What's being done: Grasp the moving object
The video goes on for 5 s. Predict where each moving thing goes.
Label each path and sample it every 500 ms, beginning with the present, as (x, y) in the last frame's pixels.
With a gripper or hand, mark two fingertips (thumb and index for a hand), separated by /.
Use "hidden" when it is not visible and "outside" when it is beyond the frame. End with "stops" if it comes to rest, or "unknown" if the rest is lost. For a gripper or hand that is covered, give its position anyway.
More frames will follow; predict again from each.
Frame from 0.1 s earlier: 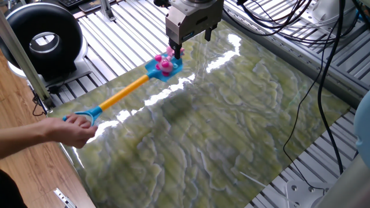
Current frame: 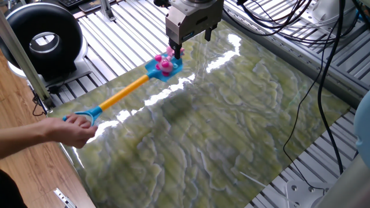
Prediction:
pink toy poodle: (167, 61) (166, 61) (165, 62) (164, 62) (163, 62) (162, 62) (161, 62) (160, 63) (159, 63) stops
blue and yellow toy shovel: (128, 90) (128, 90) (127, 91) (126, 92) (125, 93) (125, 93) (124, 94) (123, 95) (122, 96) stops
human hand: (97, 128)/(87, 122) (96, 129)/(86, 124) (96, 130)/(86, 125) (95, 132)/(85, 127) (95, 133)/(85, 128) (95, 134)/(84, 129) (94, 135)/(84, 131) (94, 137)/(83, 132) (93, 138)/(83, 133) stops
gripper: (178, 57)/(206, 41) (187, 48)/(189, 47) (183, 46)/(185, 46) (183, 47)/(185, 46) (183, 49)/(185, 48) (184, 49)/(186, 49) stops

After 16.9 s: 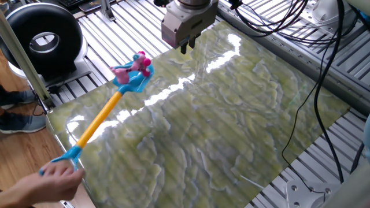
pink toy poodle: (132, 68) (142, 55) (156, 43) (170, 46) (181, 58) (181, 63) (175, 60) (165, 55) (173, 50) (177, 48) (174, 51)
blue and yellow toy shovel: (103, 115) (117, 99) (134, 84) (147, 84) (154, 97) (152, 103) (145, 101) (139, 95) (147, 90) (152, 86) (148, 89)
human hand: (83, 171)/(70, 169) (106, 147)/(94, 145) (127, 127)/(115, 125) (138, 126)/(127, 124) (139, 143)/(128, 140) (134, 151)/(123, 148) (129, 148)/(117, 145) (125, 140)/(114, 137) (134, 133)/(123, 129) (138, 130)/(127, 127) (134, 133)/(123, 130)
gripper: (186, 50)/(188, 49) (191, 54)/(193, 53) (187, 56)/(189, 55) (188, 66)/(189, 65) (193, 67)/(194, 65) (179, 70)/(180, 68) (167, 52)/(169, 43) (152, 37)/(151, 27) (154, 40)/(150, 31) (178, 43)/(169, 30) (180, 46)/(169, 33)

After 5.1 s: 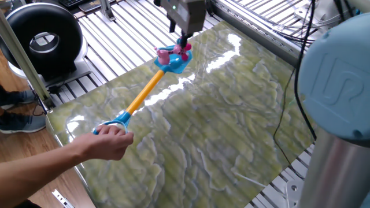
pink toy poodle: (173, 51) (170, 57) (169, 58) (173, 55) (181, 45) (193, 17) (195, 5) (186, 8) (183, 13) (177, 14) (169, 15)
blue and yellow toy shovel: (147, 90) (144, 94) (143, 96) (143, 97) (143, 99) (144, 104) (151, 118) (144, 121) (120, 118) (87, 131) (48, 149)
human hand: (133, 134)/(121, 131) (131, 136)/(120, 134) (130, 138)/(119, 135) (130, 142)/(119, 139) (130, 147)/(119, 143) (128, 152)/(117, 149) (130, 169)/(119, 164) (122, 172)/(110, 168) (102, 169)/(90, 165) outside outside
gripper: (179, 46)/(169, 34) (165, 54)/(158, 46) (163, 58)/(162, 57) (168, 62)/(167, 60) (176, 47)/(176, 46) (191, 21)/(190, 20) (190, 6)/(191, 5) (179, 11)/(181, 10) (177, 14)/(179, 14) (169, 14)/(171, 14) (164, 15)/(165, 14)

